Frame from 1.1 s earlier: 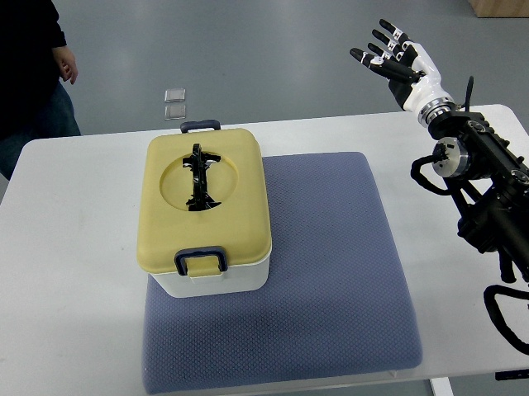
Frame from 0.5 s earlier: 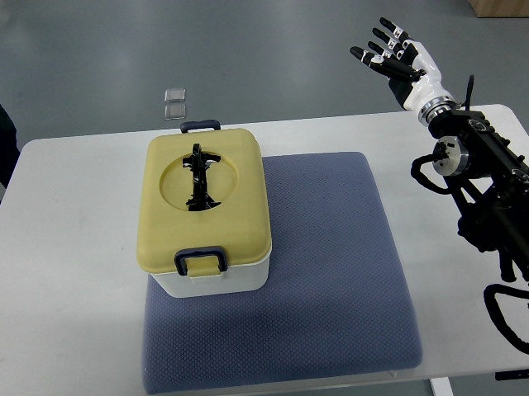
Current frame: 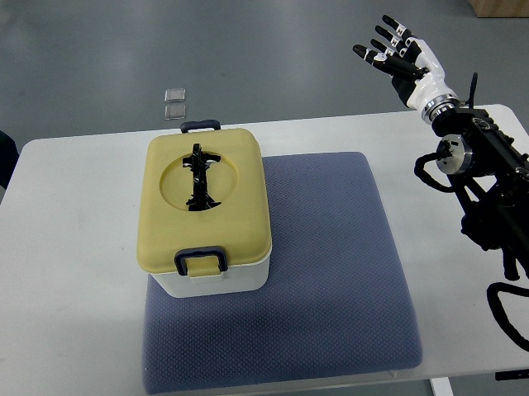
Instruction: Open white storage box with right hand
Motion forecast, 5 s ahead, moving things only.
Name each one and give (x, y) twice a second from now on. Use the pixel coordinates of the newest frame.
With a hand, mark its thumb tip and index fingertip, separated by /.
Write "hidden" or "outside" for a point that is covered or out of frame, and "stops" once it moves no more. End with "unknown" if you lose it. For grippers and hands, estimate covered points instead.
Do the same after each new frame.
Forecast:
white and black robot hand: (369, 57)/(355, 48) (368, 68)/(354, 59) (368, 79)/(354, 70) (329, 97)/(302, 71) (281, 117)/(237, 69) (241, 137)/(180, 77) (235, 163)/(157, 128) (215, 165)/(152, 149) (214, 171)/(174, 171) (209, 177)/(181, 183) (209, 178)/(189, 186)

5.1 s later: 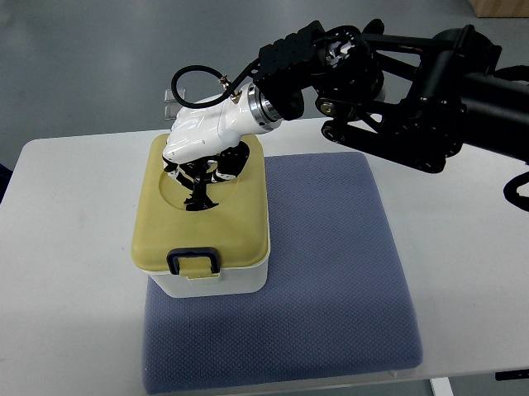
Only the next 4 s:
yellow lid with black handle: (202, 199) (210, 184) (268, 162) (337, 140) (354, 185) (330, 224) (324, 236) stops
white and black robot hand: (209, 178)/(191, 186) (216, 162)/(195, 172) (277, 139)/(254, 147) (351, 116)/(326, 122) (364, 164)/(341, 169) (336, 201)/(302, 203) (323, 172)/(256, 140) (341, 116)/(296, 94) (359, 59)/(336, 47)

